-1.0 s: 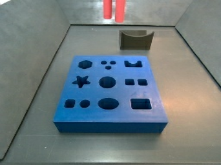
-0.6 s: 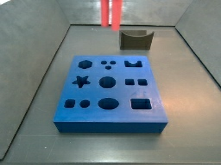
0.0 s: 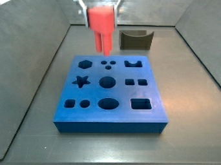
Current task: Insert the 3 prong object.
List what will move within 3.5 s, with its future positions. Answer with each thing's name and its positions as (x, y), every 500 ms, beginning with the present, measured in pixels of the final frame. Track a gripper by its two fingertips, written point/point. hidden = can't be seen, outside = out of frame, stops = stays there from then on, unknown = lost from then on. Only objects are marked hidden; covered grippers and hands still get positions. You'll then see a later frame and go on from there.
red three-prong peg: (102, 28) (102, 49) (104, 46) (108, 46) (106, 45) (107, 45) (105, 50) (104, 55)
gripper: (109, 25)/(94, 25) (109, 47)/(94, 46) (110, 44)/(97, 43) (114, 44)/(101, 42) (112, 44)/(99, 42) (113, 44)/(100, 41) (111, 52)/(98, 50) (110, 60)/(98, 57)

